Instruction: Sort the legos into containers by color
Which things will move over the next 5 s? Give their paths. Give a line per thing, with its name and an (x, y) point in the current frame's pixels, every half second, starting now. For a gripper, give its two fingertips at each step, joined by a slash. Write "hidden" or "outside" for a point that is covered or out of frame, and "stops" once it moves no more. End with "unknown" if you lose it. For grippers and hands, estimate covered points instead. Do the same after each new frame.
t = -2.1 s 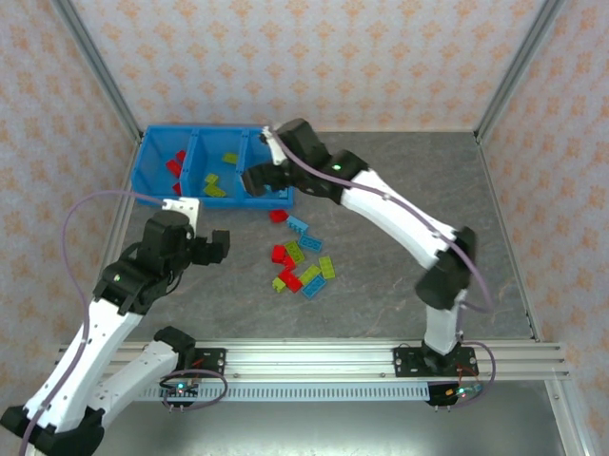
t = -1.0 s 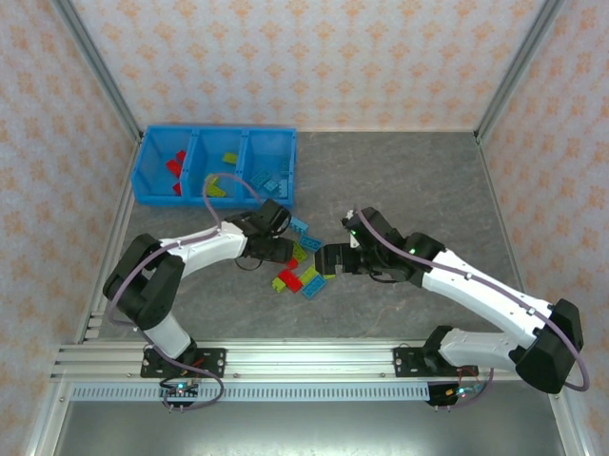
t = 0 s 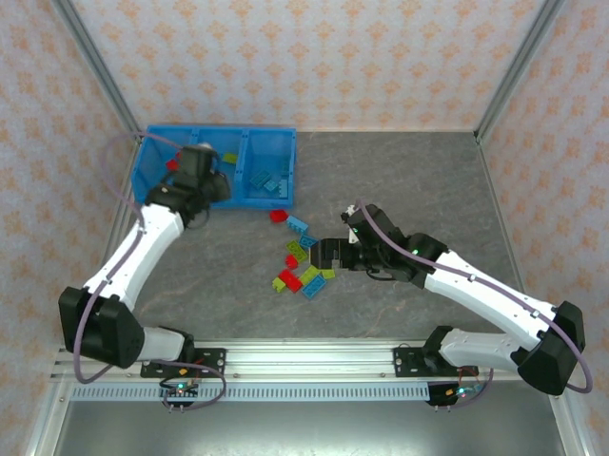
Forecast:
red lego brick: hidden (161, 150) (168, 191) hidden hidden (168, 191) stops
light blue lego brick: (297, 225) (297, 225) (297, 225) (297, 225) hidden hidden hidden hidden (273, 181) stops
robot's left gripper: (212, 186)/(221, 184) (150, 147)/(161, 140) (167, 147)/(183, 136) (227, 211)/(248, 218) (203, 231)/(240, 242) (196, 233)/(234, 244) (201, 233)/(237, 248) (197, 232)/(234, 244) (224, 244)/(259, 249) (269, 277)/(293, 290) (279, 278)/(289, 284)
robot's right gripper: (315, 255)/(346, 254) (318, 251)/(349, 251) (320, 248)/(353, 247) (287, 234)/(317, 223) (296, 232)/(306, 226) (303, 213)/(310, 211) (263, 158)/(270, 158) (263, 155)/(279, 151) (316, 210)/(339, 203) (332, 254)/(357, 249) (329, 255)/(354, 250)

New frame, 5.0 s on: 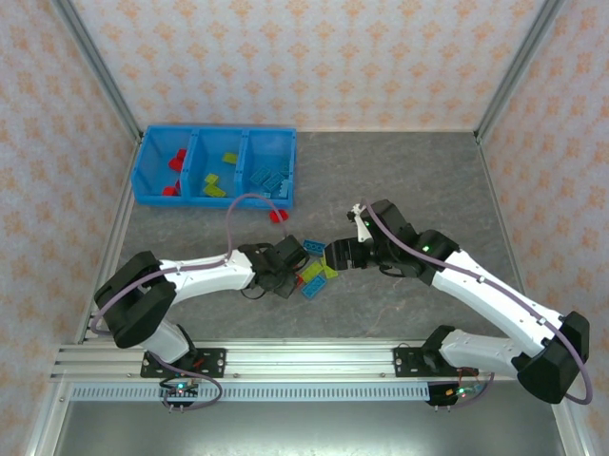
rounded red lego brick: (278, 216) (278, 216) (278, 216) (278, 216) (278, 216) hidden hidden hidden hidden hidden (263, 205)
robot's left gripper: (279, 278)/(289, 283) (269, 265)/(278, 269) (212, 169)/(223, 167) (206, 143)/(226, 139) (239, 170)/(262, 174) (214, 212)/(243, 224) (203, 214)/(235, 226) (202, 214)/(235, 226) (202, 215)/(235, 227) (199, 215)/(235, 226) (207, 222)/(236, 218)
robot's right gripper: (329, 255)/(354, 250) (328, 255)/(353, 250) (328, 252)/(353, 248) (332, 250)/(357, 246) (317, 244)/(342, 243) (271, 223)/(298, 222) (268, 212)/(297, 216) (276, 214)/(293, 217) (290, 220)/(301, 221) (273, 228)/(283, 229) (265, 205)/(275, 205)

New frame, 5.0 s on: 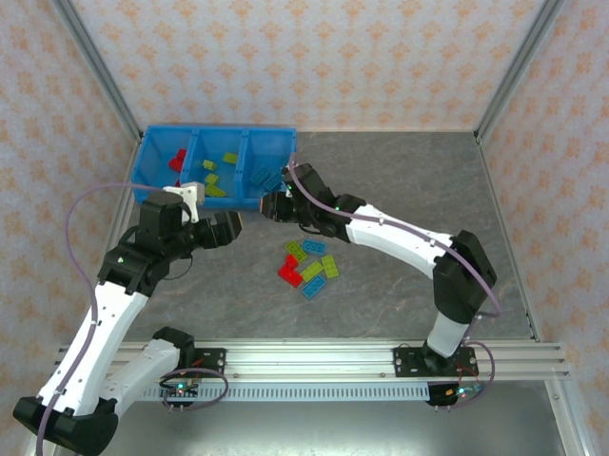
rounded red lego brick: (263, 205) (208, 172) (224, 189) (231, 179) (241, 179) (244, 184) (220, 170) (181, 156) (171, 181) hidden (171, 181)
robot's left gripper: (207, 222)/(236, 218) (157, 217)/(192, 210) (205, 193)/(221, 175) (234, 184)/(236, 163) (241, 181)/(242, 171) (241, 184)/(242, 177) (226, 183)/(228, 177) (151, 131)/(154, 125) (160, 146)/(171, 130) (216, 209)/(241, 211) (217, 226)/(243, 232)
robot's right gripper: (265, 205)/(275, 206) (211, 173)/(220, 173) (237, 190)/(246, 190) (237, 178)/(245, 178) (238, 182)/(248, 177) (235, 194)/(250, 181) (253, 210)/(280, 189) (297, 216)/(329, 205) (320, 224)/(354, 218) (310, 248)/(334, 235) (310, 254)/(323, 243)

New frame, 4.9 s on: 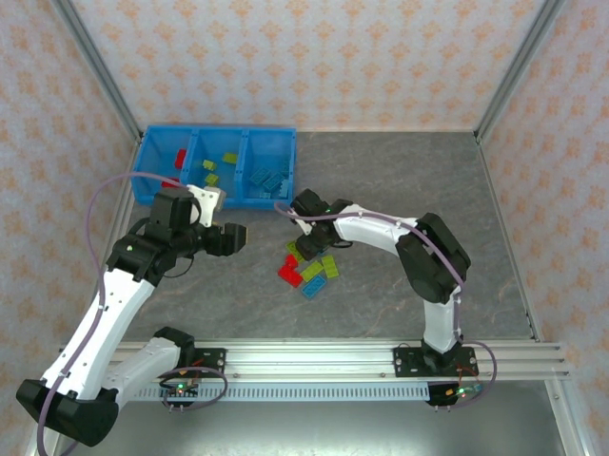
blue lego brick: (313, 247) hidden hidden hidden (264, 160) stops
long green lego brick: (297, 251) (293, 252) (292, 252) (291, 253) (290, 254) (291, 254) (291, 254) hidden (225, 164) stops
small red lego brick: (291, 261) (279, 262) stops
robot's left gripper: (217, 226)/(243, 232) (215, 228)/(242, 234) (210, 229)/(238, 235) (205, 228)/(235, 234) (240, 239)/(272, 235) (277, 251)/(298, 246) (282, 246)/(290, 244) (211, 144)/(219, 139) (204, 150)/(220, 144) (223, 190)/(252, 191) (208, 212)/(244, 224)
robot's right gripper: (307, 251)/(321, 239) (315, 257)/(322, 251) (277, 177)/(285, 174) (258, 162)/(274, 156) (322, 192)/(353, 188) (351, 239)/(383, 240) (343, 240)/(374, 241) (342, 240)/(373, 241) (345, 245)/(376, 246) (329, 265)/(356, 264) (322, 264)/(340, 263)

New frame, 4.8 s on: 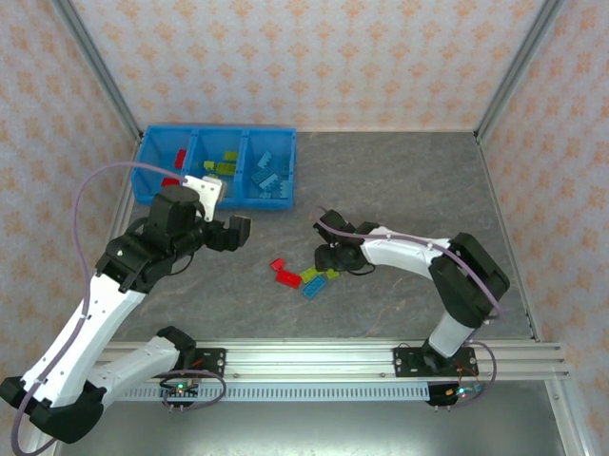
long green lego brick: (329, 267) (332, 265) (338, 268) (311, 233) (232, 172) (209, 180) stops
robot's left gripper: (209, 209)/(245, 220) (208, 220)/(244, 233) (206, 220)/(242, 233) (192, 217)/(231, 227) (160, 216)/(203, 216) (160, 218)/(202, 217) (212, 226)/(243, 224) (260, 271)/(290, 264) (266, 270)/(280, 265) (235, 228)/(243, 223) (163, 153)/(169, 146)
robot's right gripper: (323, 263)/(343, 262) (324, 259)/(337, 259) (335, 263)/(346, 263) (307, 227)/(319, 227) (225, 156)/(236, 157) (232, 160)/(246, 161) (303, 206)/(329, 203) (342, 252)/(375, 253) (343, 254)/(376, 255) (327, 261)/(357, 261) (329, 261)/(360, 263)

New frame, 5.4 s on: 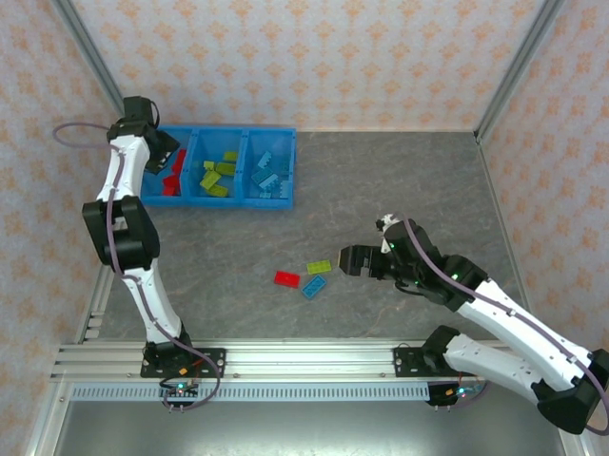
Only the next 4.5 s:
long red lego brick: (286, 279) (286, 279) (286, 279) (286, 279) (284, 287) hidden hidden hidden hidden (158, 172)
robot's left gripper: (159, 165)/(171, 150) (229, 232)/(246, 223) (257, 292)/(279, 273) (279, 294)/(296, 274) (279, 290)/(286, 284) (211, 202)/(218, 195) (158, 167)/(165, 160) (170, 188)/(185, 172) (212, 216)/(237, 217) (224, 228)/(247, 235)
robot's right gripper: (344, 256)/(375, 258) (339, 253)/(371, 255) (337, 251)/(369, 254) (341, 254)/(373, 258) (338, 258)/(369, 262) (332, 260)/(362, 263) (334, 261)/(364, 265) (326, 268)/(356, 276) (306, 277)/(333, 286) (322, 283)/(331, 286)

